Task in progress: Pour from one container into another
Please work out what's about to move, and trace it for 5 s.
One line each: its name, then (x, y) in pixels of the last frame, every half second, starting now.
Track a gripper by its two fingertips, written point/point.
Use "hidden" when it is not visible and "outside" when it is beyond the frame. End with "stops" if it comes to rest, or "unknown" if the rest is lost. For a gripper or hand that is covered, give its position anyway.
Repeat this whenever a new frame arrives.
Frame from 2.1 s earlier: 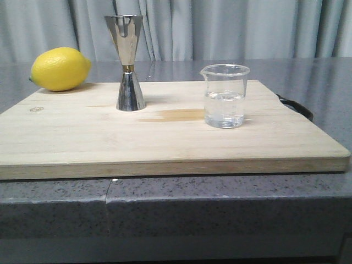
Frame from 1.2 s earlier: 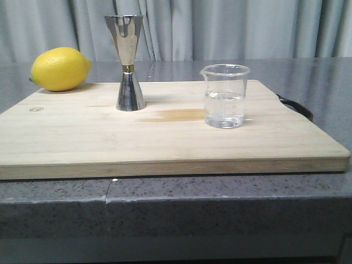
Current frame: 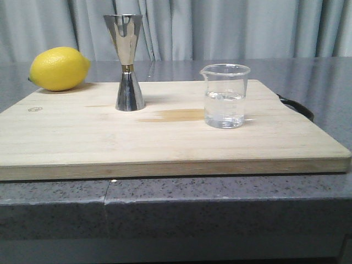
steel double-cone jigger: (127, 62) (127, 62) (127, 62) (127, 62) (127, 62) (127, 62) (127, 62) (128, 55) (128, 33) (128, 29) (128, 29)
robot's left gripper: outside outside (3, 48)/(19, 46) (50, 67)/(61, 69) (110, 76)/(121, 79) (134, 72)/(144, 76) (140, 69)/(144, 70) (143, 64)/(146, 63) (144, 36)/(146, 34) stops
robot's right gripper: outside outside outside outside outside outside outside (341, 29)/outside (259, 100)/(302, 91) (227, 106)/(271, 94) (216, 84)/(260, 73)

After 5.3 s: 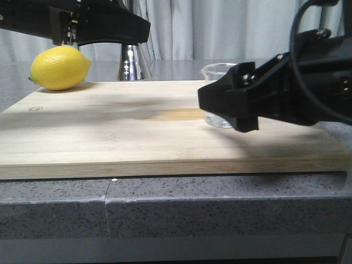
steel double-cone jigger: (128, 29) (128, 29) (128, 32) (128, 38) (128, 42) (128, 42) (128, 43) (127, 48) (127, 50) (126, 52) (126, 53)
small clear glass beaker: (225, 96) (225, 96) (217, 72) (202, 33) (190, 0) hidden hidden hidden hidden hidden hidden
robot's left gripper: (144, 34)/(147, 31) (144, 34)/(147, 31) (144, 34)/(147, 31) (144, 45)/(146, 43) (144, 49)/(146, 48) (145, 49)/(146, 47) (145, 49)/(146, 47) (144, 54)/(145, 53) (144, 57)/(144, 55) (144, 59)/(145, 57) (144, 62)/(144, 61)
robot's right gripper: (202, 98)/(244, 85) (188, 104)/(228, 91) (194, 102)/(219, 93) (174, 46)/(199, 37) outside outside outside outside outside outside outside

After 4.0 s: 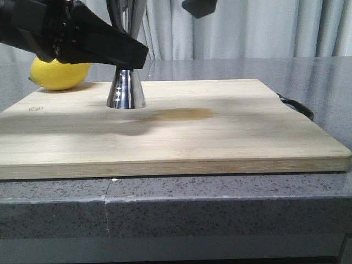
small clear glass beaker: hidden hidden hidden hidden hidden hidden hidden hidden (239, 0) (239, 16) (238, 43)
robot's right gripper: outside outside outside outside outside outside outside outside outside (228, 41)/(243, 38) (217, 80)/(230, 75)

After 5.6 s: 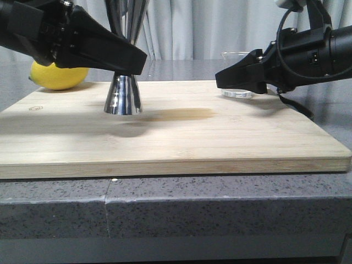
steel double-cone jigger: (125, 55) (125, 55) (121, 50) (108, 37) (105, 35) (110, 53) (113, 60) stops
robot's left gripper: (144, 63)/(144, 62) (144, 63)/(144, 62) (144, 63)/(144, 62) (132, 38)/(132, 37) (121, 38)/(123, 37) (126, 64)/(128, 64) (129, 68)/(131, 69) (129, 70)/(131, 70) (128, 78)/(131, 79) (120, 75)/(125, 76) (58, 46)/(61, 38)
robot's right gripper: (214, 80)/(228, 76) (208, 66)/(227, 62) (208, 5)/(230, 9) outside outside stops

